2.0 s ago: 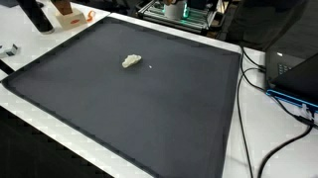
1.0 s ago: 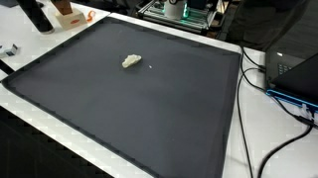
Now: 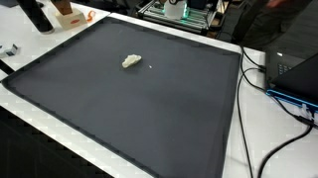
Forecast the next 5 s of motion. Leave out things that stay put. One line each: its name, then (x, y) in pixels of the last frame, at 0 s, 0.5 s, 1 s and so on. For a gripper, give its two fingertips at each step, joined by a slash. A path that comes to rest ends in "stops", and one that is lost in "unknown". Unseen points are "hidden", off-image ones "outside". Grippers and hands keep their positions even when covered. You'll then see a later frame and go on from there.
wooden dough roller: hidden hidden hidden hidden hidden hidden (124, 30) (118, 35) (116, 39) stops
gripper: outside outside outside outside outside outside (113, 10)/(119, 11) (108, 19)/(112, 19) (107, 24)/(109, 24) (108, 26)/(108, 25) (110, 26)/(109, 25)

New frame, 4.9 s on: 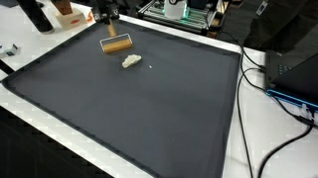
wooden dough roller: (115, 40) (119, 39) (122, 37) (128, 34) (135, 29) (140, 26) (143, 27) (146, 35) (147, 39) (150, 36) (152, 38)
gripper: (109, 26)/(109, 26) (113, 26)/(111, 25) (116, 24)/(114, 23) (119, 18)/(119, 17) (124, 10)/(127, 10) (130, 1)/(136, 6) (135, 1)/(146, 10) (142, 11)/(153, 21) (146, 16)/(157, 26) (149, 13)/(159, 24) (155, 13)/(165, 25)

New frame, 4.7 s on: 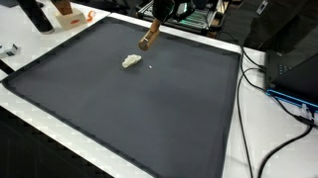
wooden dough roller: (151, 35) (152, 40) (154, 46) (157, 51) (159, 57) (161, 62) (158, 63) (154, 58) (153, 50) (155, 39) (158, 30)
gripper: (151, 12)/(162, 22) (157, 17)/(166, 28) (160, 26)/(169, 37) (162, 32)/(171, 42) (164, 38)/(173, 48) (167, 44)/(176, 53) (162, 45)/(172, 54) (154, 38)/(165, 47) (152, 28)/(164, 36) (150, 17)/(163, 23) (153, 6)/(166, 10)

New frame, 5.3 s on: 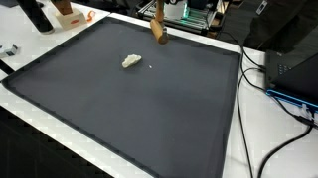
wooden dough roller: (159, 26) (154, 32) (148, 39) (144, 45) (140, 50) (138, 53) (135, 53) (132, 54) (130, 56) (128, 56) (125, 57)
lump of white dough: (132, 61) (132, 61) (132, 61) (132, 61) (132, 61) (130, 62) (128, 63) (128, 63) (127, 64) stops
gripper: (152, 2)/(165, 4) outside/(165, 2) (142, 16)/(154, 16) (136, 31)/(147, 30) (132, 37)/(143, 35) (130, 40)/(141, 38) (127, 39)/(138, 38) (123, 40)/(135, 39) (121, 42)/(132, 41) (118, 42)/(130, 41) (114, 43)/(126, 42)

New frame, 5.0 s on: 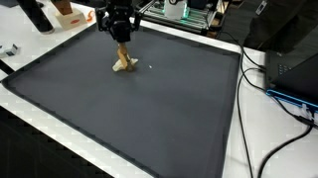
wooden dough roller: (125, 57) (122, 58) (119, 59) (116, 59) (112, 57) (103, 44) (102, 37) (103, 32) (103, 28) (99, 31) (98, 33)
gripper: (114, 43)/(126, 42) (112, 43)/(125, 43) (110, 44)/(122, 44) (105, 43)/(118, 44) (101, 41)/(114, 42) (90, 25)/(105, 29) (89, 1)/(105, 6) outside/(107, 0) (85, 5)/(98, 7) (82, 11)/(90, 11) (80, 16)/(87, 15)

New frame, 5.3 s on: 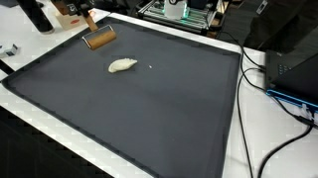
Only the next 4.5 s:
wooden dough roller: (98, 35) (100, 38) (101, 39) (101, 40) (102, 39) (107, 39) (116, 41) (121, 42) (124, 43) (128, 44)
gripper: (82, 18)/(87, 17) (85, 23)/(89, 21) (87, 26)/(90, 24) (86, 28)/(89, 26) (88, 26)/(89, 24) (89, 24)/(91, 23) (98, 23)/(104, 24) (103, 24)/(112, 26) (103, 24)/(113, 27) (112, 23)/(124, 29)

